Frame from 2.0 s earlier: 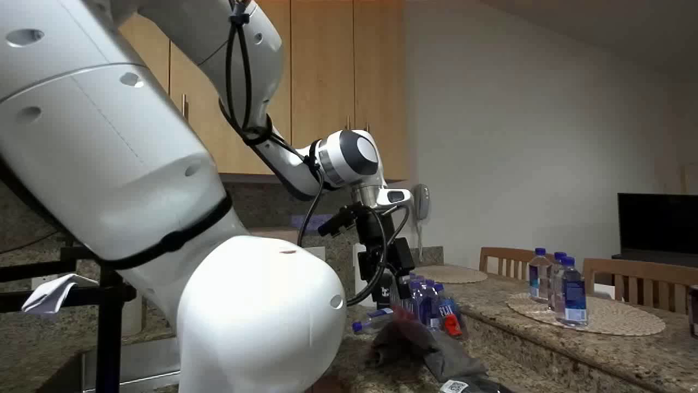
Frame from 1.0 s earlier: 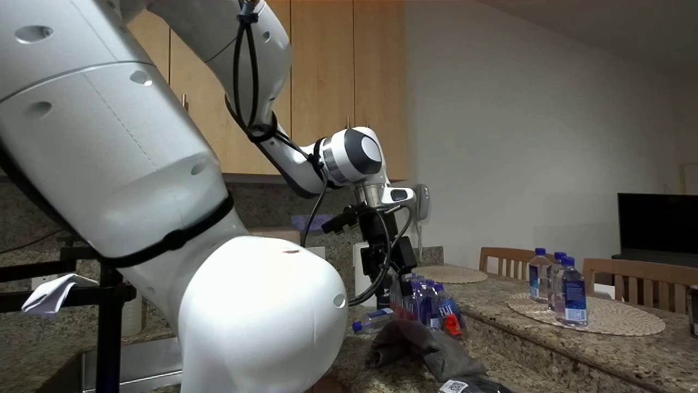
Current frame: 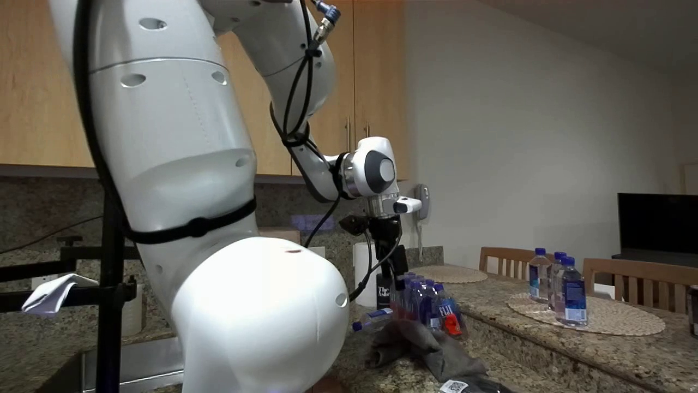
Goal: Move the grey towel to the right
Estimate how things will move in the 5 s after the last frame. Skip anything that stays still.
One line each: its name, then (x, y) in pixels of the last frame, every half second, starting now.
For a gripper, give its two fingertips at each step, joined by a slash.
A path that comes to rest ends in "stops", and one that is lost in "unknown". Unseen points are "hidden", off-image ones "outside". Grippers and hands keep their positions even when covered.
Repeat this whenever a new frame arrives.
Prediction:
gripper: (400, 289)/(388, 279) (392, 288)/(380, 276) (395, 283)/(383, 272) (391, 284)/(379, 272) (394, 294)/(390, 280) (394, 308)/(397, 292) (401, 314)/(405, 294) (401, 325)/(406, 306) (404, 337)/(409, 318) (408, 344)/(411, 330) (408, 340)/(409, 335)

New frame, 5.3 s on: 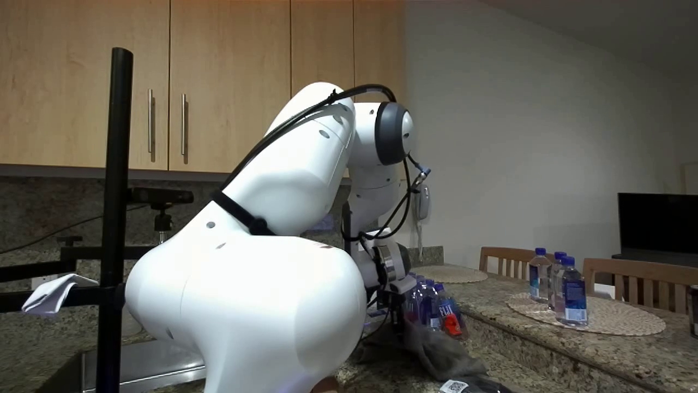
grey towel: (422, 349) (421, 346) (419, 343) (420, 340) (423, 337) (432, 336) (447, 339) (464, 345) (474, 352) (482, 360) (490, 367)
gripper: (403, 340)/(403, 337) (402, 335)/(402, 333) (404, 328)/(403, 327) (404, 322)/(402, 321) (407, 316)/(405, 316) (418, 314)/(415, 314) (431, 315)/(428, 315) (446, 321)/(442, 320) (466, 338)/(462, 338) (480, 347)/(476, 347) (499, 357)/(494, 356)

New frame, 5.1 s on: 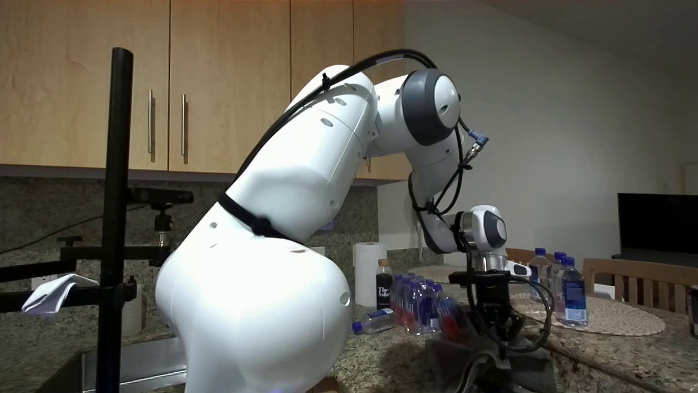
grey towel: (492, 369) (501, 372) (510, 376) (524, 371) (538, 370) (535, 378) (530, 384) (526, 387) stops
gripper: (502, 358)/(497, 357) (513, 359)/(508, 358) (525, 368)/(519, 367) (534, 362)/(528, 361) (548, 355)/(541, 354) (547, 384)/(540, 383) outside outside outside outside outside

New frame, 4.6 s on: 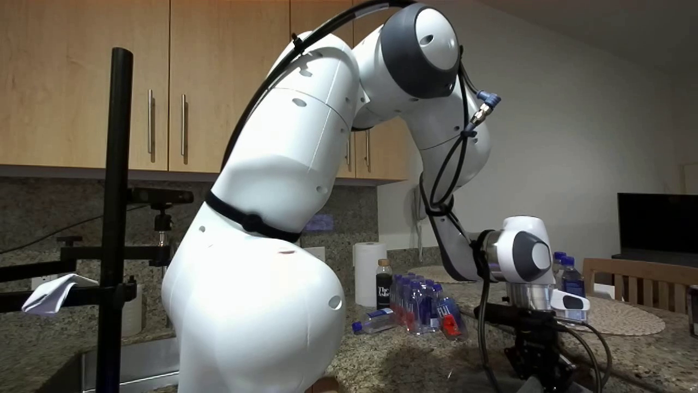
gripper: outside outside outside outside outside outside/(557, 383) (600, 381)/(550, 367) (573, 368)/(527, 355) (549, 365)/(507, 352) (516, 357)/(481, 340) (503, 346)/(470, 329)

